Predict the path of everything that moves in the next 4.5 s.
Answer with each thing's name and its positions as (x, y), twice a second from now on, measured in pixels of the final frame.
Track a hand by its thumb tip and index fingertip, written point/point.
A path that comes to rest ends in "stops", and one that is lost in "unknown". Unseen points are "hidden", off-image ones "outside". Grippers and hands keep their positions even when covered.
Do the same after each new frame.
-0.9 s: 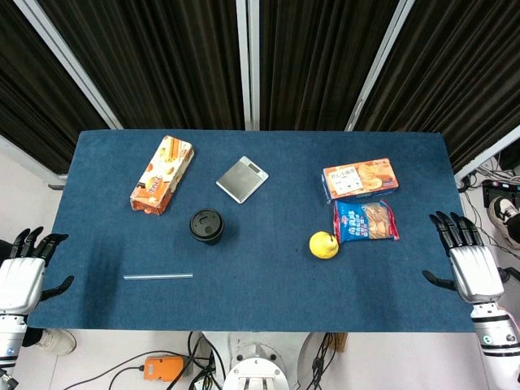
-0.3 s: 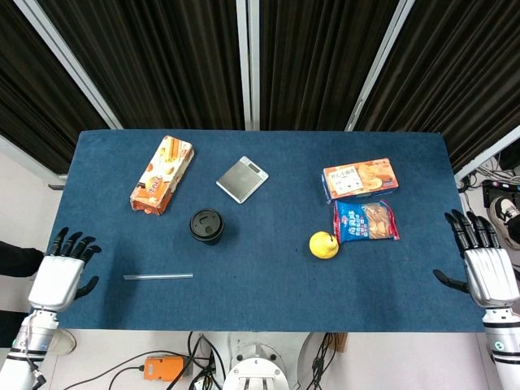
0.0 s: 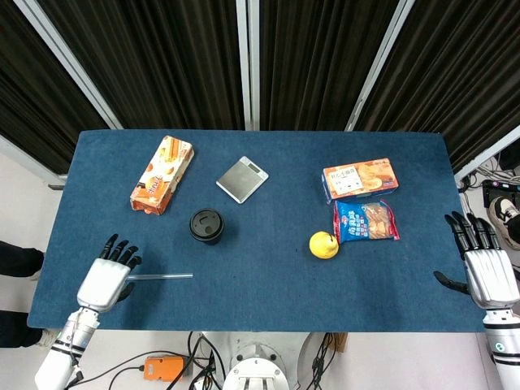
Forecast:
clear plastic straw: (158, 276) (158, 276) (158, 276) (158, 276) (139, 255) (158, 207) (193, 203) (203, 209) (204, 214) (206, 226)
left robot hand: (133, 284)/(141, 260) (155, 284)/(164, 261) (162, 286)/(170, 262) (165, 280)/(170, 261) (151, 254)/(152, 245) (160, 209)/(158, 201) (193, 204)/(189, 196) (203, 213)/(197, 197) (203, 216)/(199, 201) (201, 222)/(202, 197)
right robot hand: (435, 272)/(445, 215) (435, 274)/(446, 217) (434, 273)/(445, 217) (435, 272)/(446, 216) (428, 278)/(433, 222) (422, 281)/(423, 226) (427, 282)/(430, 227) stops

